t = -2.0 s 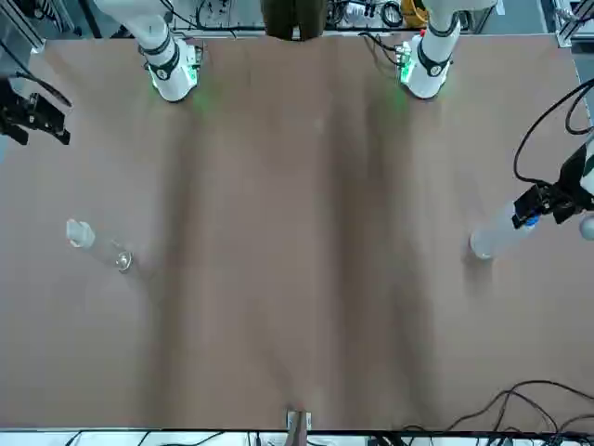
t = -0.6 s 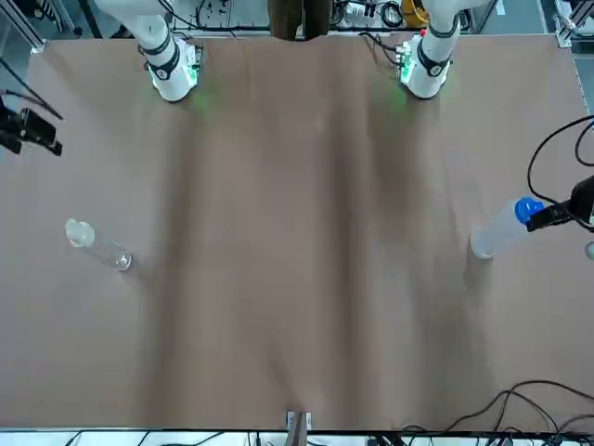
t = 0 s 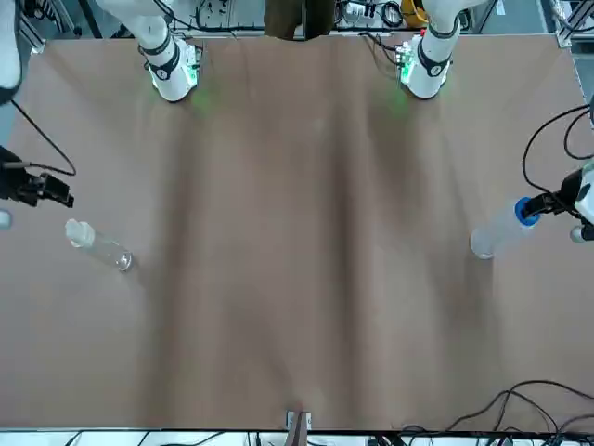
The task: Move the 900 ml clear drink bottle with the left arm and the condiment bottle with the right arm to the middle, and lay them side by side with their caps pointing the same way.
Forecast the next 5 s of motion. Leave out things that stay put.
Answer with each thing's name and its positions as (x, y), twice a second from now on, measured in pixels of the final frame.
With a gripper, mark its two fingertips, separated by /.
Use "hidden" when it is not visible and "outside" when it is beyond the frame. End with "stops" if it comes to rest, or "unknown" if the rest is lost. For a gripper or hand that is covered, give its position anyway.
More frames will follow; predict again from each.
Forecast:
small clear bottle with white cap: (100, 247) (100, 247) (100, 247) (100, 247) (102, 248) (115, 246) (131, 244) (164, 239) (218, 232) (249, 242) (279, 246)
large clear bottle with blue cap: (504, 230) (504, 230) (504, 230) (504, 230) (504, 230) (504, 230) (504, 230) (504, 230) (506, 230) (502, 233) (479, 236)
left gripper: (71, 207)/(73, 198) (82, 224)/(85, 215) (82, 231)/(86, 223) (84, 235)/(88, 225) (81, 236)/(85, 227) (95, 234)/(99, 226) (113, 231)/(118, 223) (149, 225)/(155, 216) (208, 221)/(216, 213) (242, 239)/(251, 234) (274, 245)/(281, 240)
right gripper: (521, 209)/(524, 218) (512, 206)/(516, 215) (511, 205)/(515, 215) (515, 205)/(519, 214) (515, 205)/(518, 214) (513, 207)/(517, 216) (513, 209)/(516, 218) (512, 210)/(516, 219) (512, 211)/(516, 221) (509, 214)/(513, 223) (486, 219)/(490, 228)

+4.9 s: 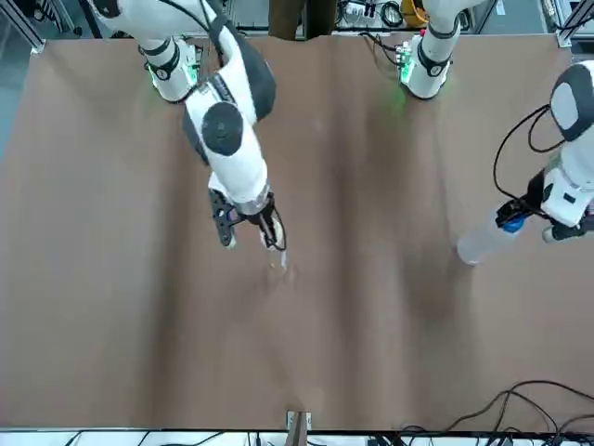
small clear bottle with white cap: (275, 247) (298, 242) (303, 236) (304, 237) (306, 237) (303, 234) stops
large clear bottle with blue cap: (488, 236) (440, 235) (407, 237) (390, 235) (373, 234) (362, 233) (363, 234) (358, 225) (358, 223) (359, 230) (359, 232)
left gripper: (269, 247)/(277, 242) (291, 235)/(299, 232) (298, 232)/(305, 230) (300, 233)/(307, 230) (302, 233)/(309, 230) (300, 231)/(308, 228) (299, 230)/(307, 227) (299, 230)/(307, 227) (300, 235)/(308, 231) (302, 239)/(310, 234) (306, 215)/(314, 208)
right gripper: (496, 218)/(500, 228) (445, 223)/(451, 231) (417, 235)/(425, 243) (401, 239)/(410, 246) (385, 242)/(395, 248) (374, 246)/(385, 251) (375, 250)/(385, 256) (378, 254)/(388, 260) (387, 263)/(397, 269) (395, 262)/(404, 270) (395, 249)/(402, 259)

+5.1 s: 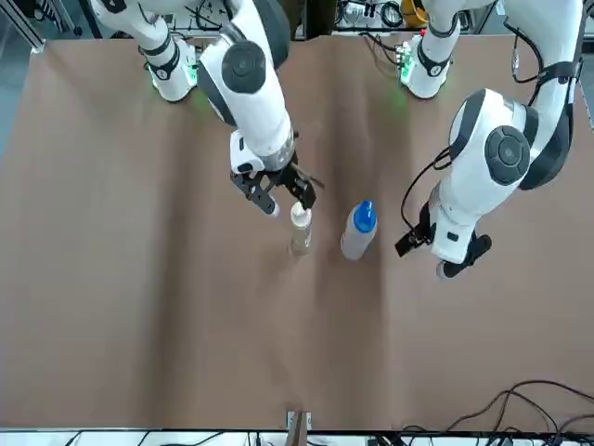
left gripper: (306, 209)/(315, 202) (304, 183)/(311, 174) (271, 195)/(262, 190) (282, 203)/(273, 198) (292, 210)/(284, 207) (301, 216)/(291, 216) (305, 221)/(296, 221) (299, 238)/(290, 238) (302, 236)/(293, 236) (306, 232)/(296, 232) (310, 226)/(299, 226)
right gripper: (394, 246)/(401, 257) (386, 226)/(392, 240) (367, 206)/(370, 222) (360, 200)/(367, 215) (358, 198)/(367, 212) (356, 198)/(367, 211) (358, 200)/(368, 213) (363, 200)/(373, 213) stops

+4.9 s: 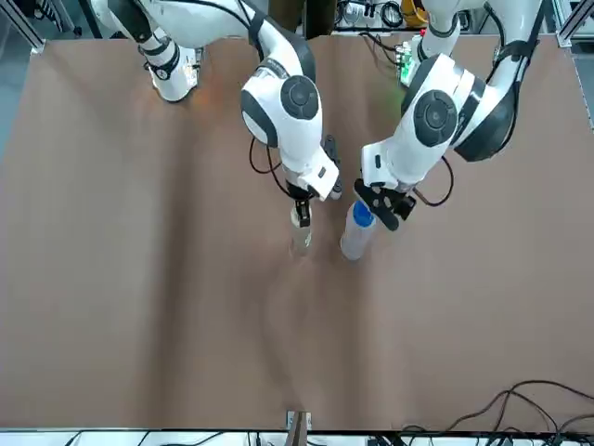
small clear bottle with white cap: (301, 230) (301, 230) (291, 236) (283, 240) (276, 242) (278, 237) (278, 230) stops
left gripper: (310, 227)/(300, 227) (309, 222)/(298, 223) (290, 227)/(278, 226) (278, 230)/(268, 227) (269, 231)/(260, 227) (274, 226)/(265, 222) (277, 220)/(269, 216) (279, 219)/(270, 216) (281, 212)/(273, 209) (268, 198)/(263, 192) (171, 212)/(174, 201)
right gripper: (365, 200)/(375, 213) (365, 200)/(375, 213) (364, 199)/(374, 212) (360, 203)/(371, 215) (356, 207)/(368, 218) (355, 207)/(368, 218) (357, 208)/(368, 219) (362, 208)/(370, 221) (358, 207)/(363, 220) (358, 218)/(366, 229) (367, 235)/(377, 243)

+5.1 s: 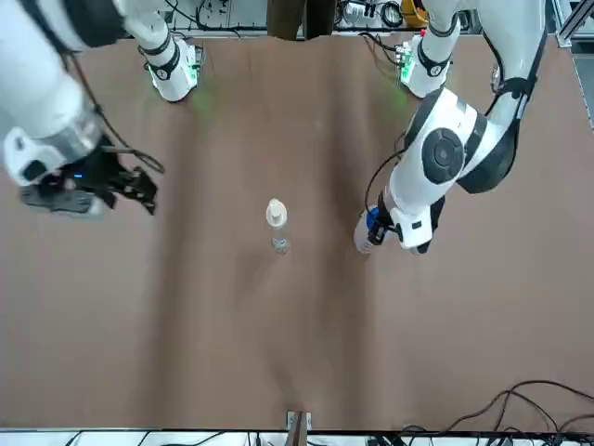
large clear bottle with blue cap: (370, 230) (368, 235) (366, 240) stops
left gripper: (152, 215)/(156, 203) (118, 189)/(121, 178) (84, 164)/(87, 153) (72, 152)/(75, 142) (75, 152)/(77, 142) (76, 152)/(79, 142) (77, 152)/(80, 141) (82, 150)/(85, 140) (86, 148)/(89, 138) stops
right gripper: (368, 239)/(379, 245) (367, 244)/(378, 251) (366, 250)/(376, 256) (364, 252)/(375, 258) (366, 258)/(376, 264) (379, 238)/(387, 245) (414, 218)/(421, 229) (451, 213)/(456, 228) (467, 209)/(471, 226) (477, 204)/(480, 221) (476, 196)/(480, 213)

